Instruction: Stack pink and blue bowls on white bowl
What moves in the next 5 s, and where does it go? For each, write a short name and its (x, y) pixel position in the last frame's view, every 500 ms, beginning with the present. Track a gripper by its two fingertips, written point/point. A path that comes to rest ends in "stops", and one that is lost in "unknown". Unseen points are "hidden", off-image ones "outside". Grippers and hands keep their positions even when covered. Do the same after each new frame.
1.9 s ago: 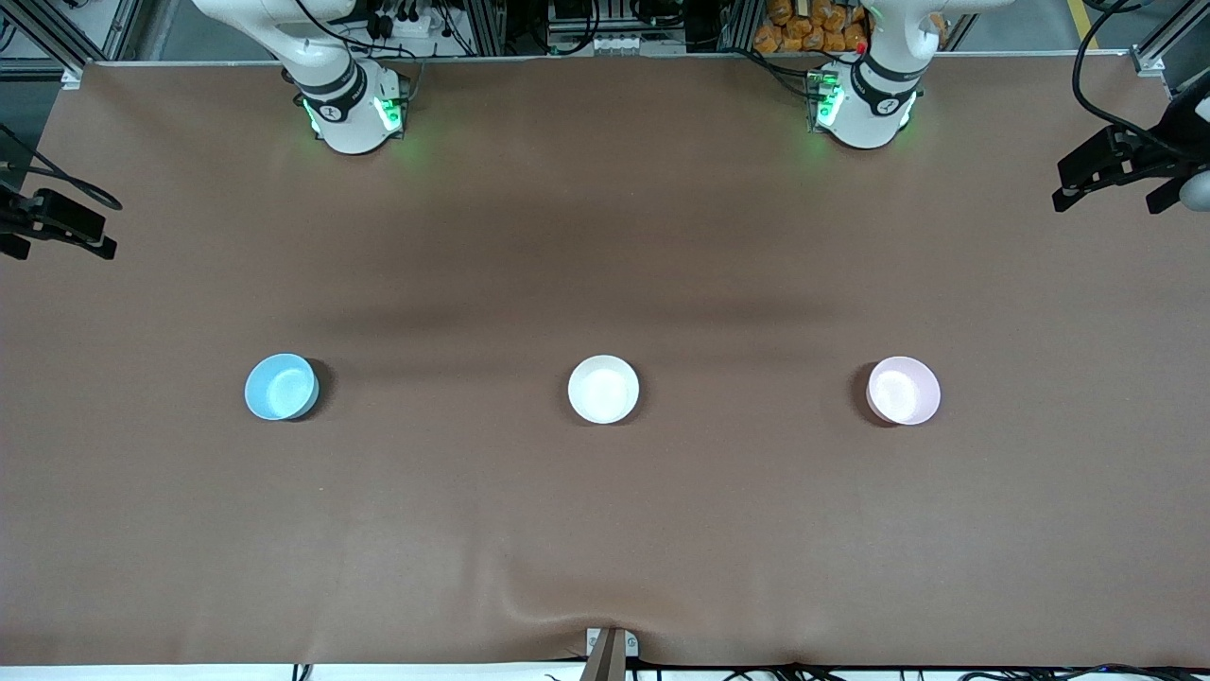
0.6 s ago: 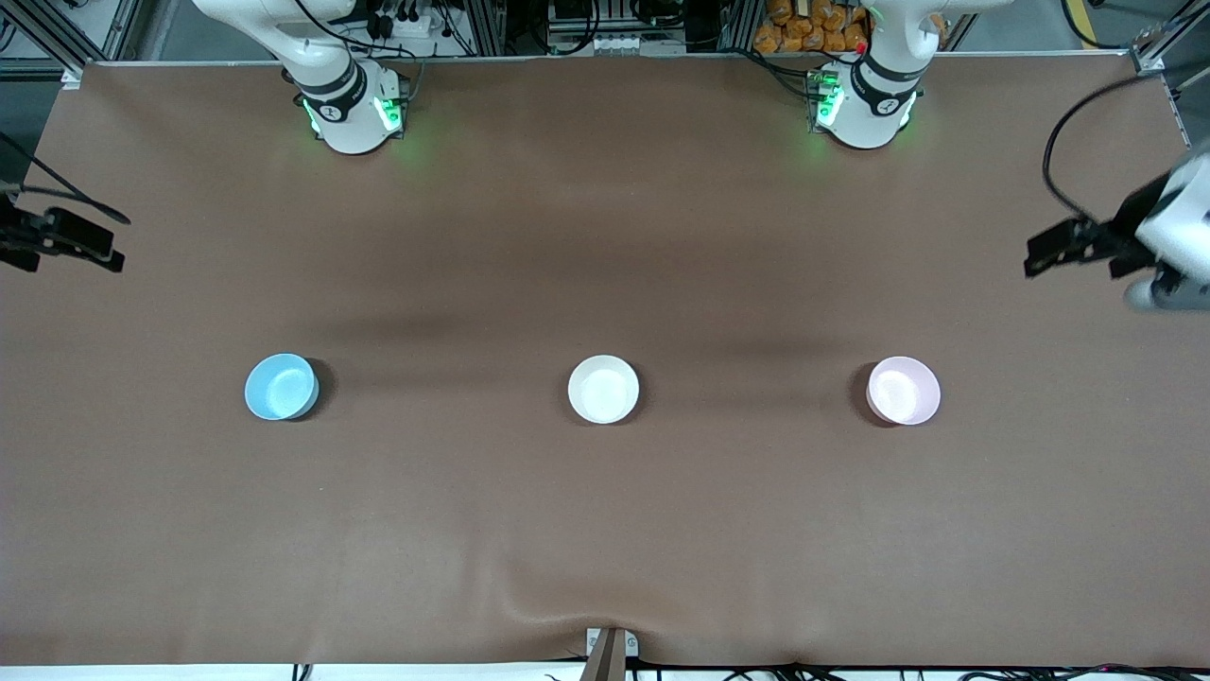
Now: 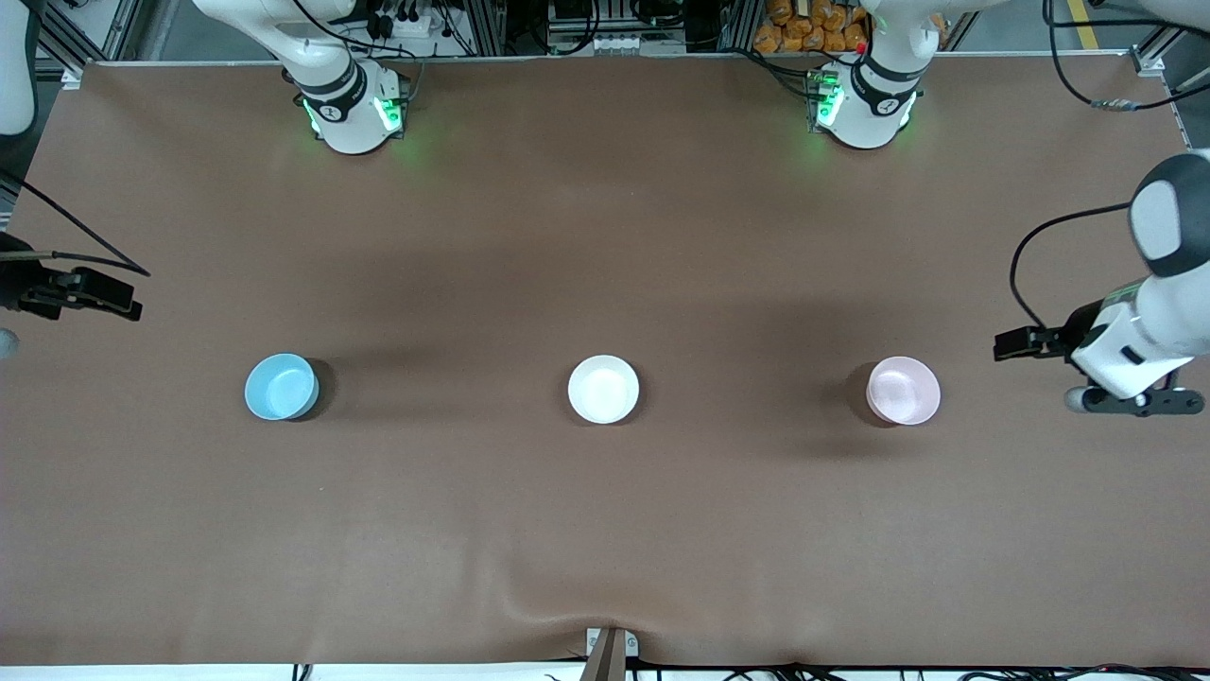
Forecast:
pink bowl: (904, 390) (904, 390) (904, 390) (904, 390) (885, 393) (853, 400) (789, 398) (700, 388) (621, 381) (603, 386) (599, 390)
blue bowl: (282, 386) (282, 386) (282, 386) (282, 386) (282, 386) (282, 386) (282, 386) (282, 386) (277, 385) (248, 381) (250, 371)
robot's left gripper: (999, 356)/(1063, 357) (948, 380)/(1002, 382) (938, 389)/(968, 391) (928, 396)/(949, 397) (932, 398)/(933, 398) (908, 405)/(909, 405) (823, 394)/(824, 394) (726, 372)/(727, 372) (652, 377)/(653, 377) (637, 382)/(638, 382) (633, 386)/(634, 386)
robot's right gripper: (62, 313)/(136, 314) (54, 339)/(127, 342) (84, 353)/(152, 356) (127, 366)/(187, 370) (166, 384)/(218, 390) (203, 382)/(251, 384) (235, 373)/(268, 375) (262, 373)/(265, 374) (247, 386)/(248, 386) (217, 380)/(218, 380) (222, 370)/(223, 370)

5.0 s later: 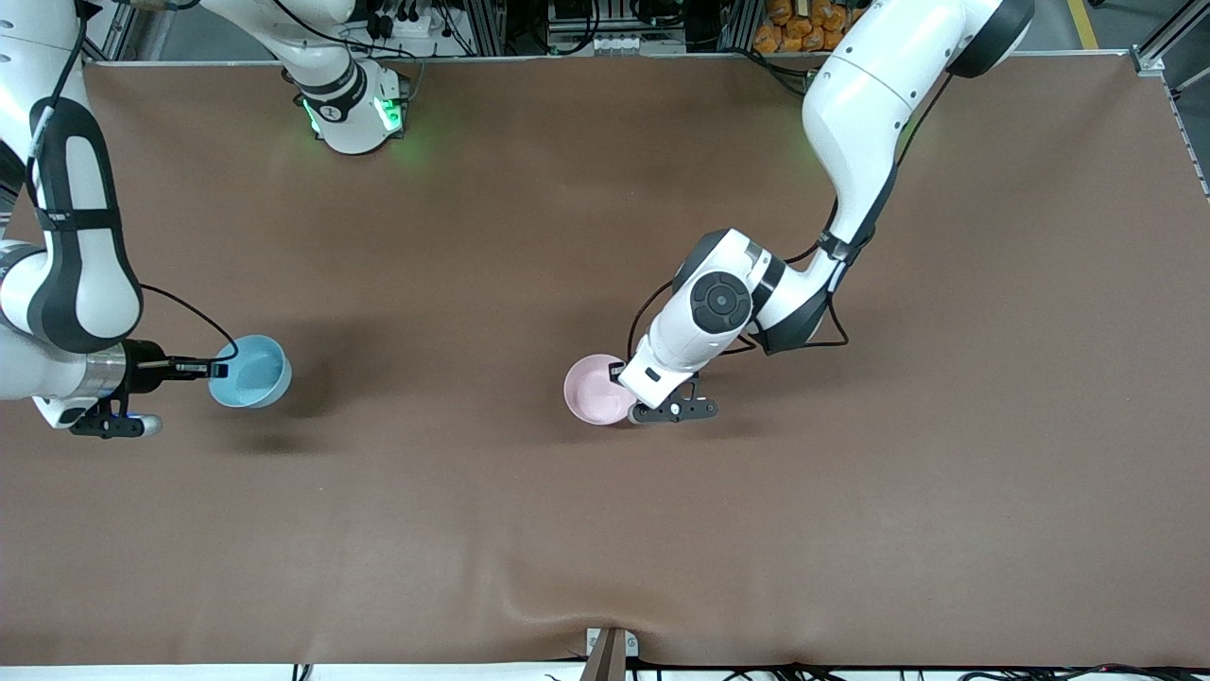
blue bowl: (250, 371) (258, 361) (264, 356) (297, 357) (350, 362) (410, 366) (516, 362) (589, 360) (606, 373) (598, 383) (596, 387)
robot's left gripper: (633, 386)/(634, 386) (631, 389)/(632, 389) (614, 391)/(647, 387) (665, 407)/(720, 399) (746, 424)/(803, 408) (883, 418)/(947, 407) (994, 315)/(1072, 310) (1052, 208)/(1141, 206) (1068, 203)/(1157, 201) stops
robot's right gripper: (222, 370)/(223, 370) (233, 360)/(234, 360) (236, 355)/(237, 355) (246, 352)/(247, 352) (305, 355)/(306, 356) (378, 359)/(379, 359) (496, 352)/(497, 352) (572, 343)/(573, 344) (585, 360)/(586, 360) (571, 369)/(571, 370) (571, 368)/(572, 369)

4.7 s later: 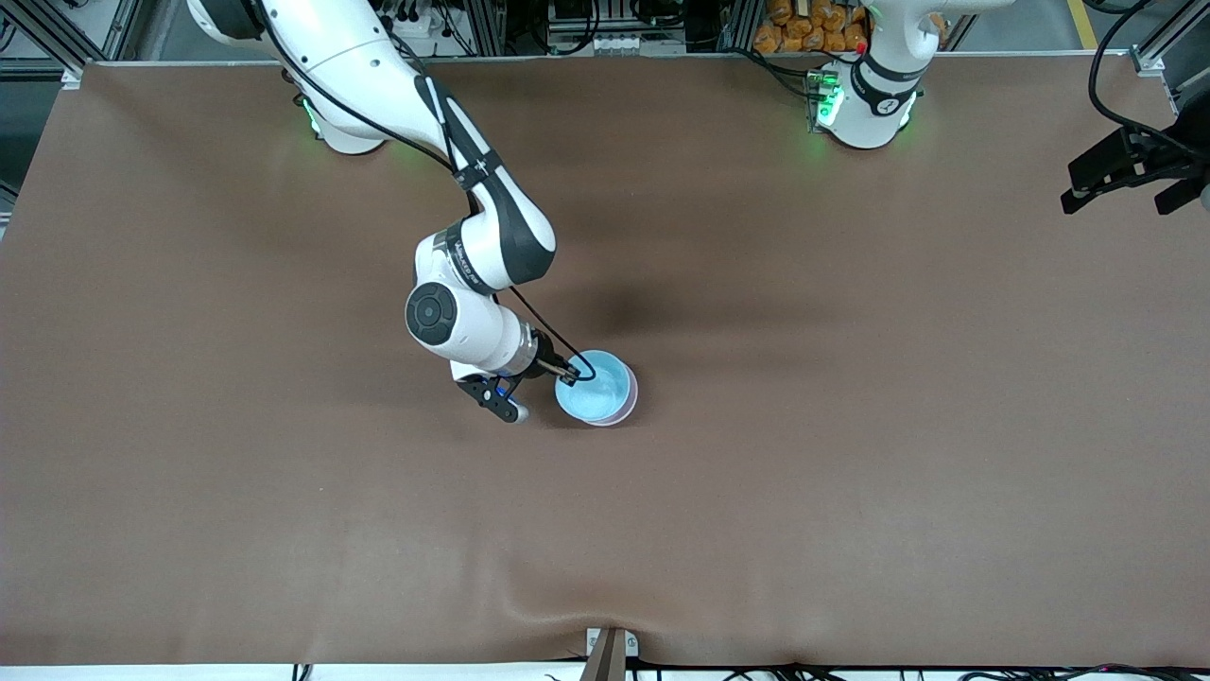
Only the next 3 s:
robot's right gripper: (569, 370)/(570, 370) (574, 365)/(576, 366) (548, 368)/(578, 388) (353, 381)/(401, 397) (169, 325)/(225, 333) (63, 257)/(133, 260) (64, 231)/(135, 236)

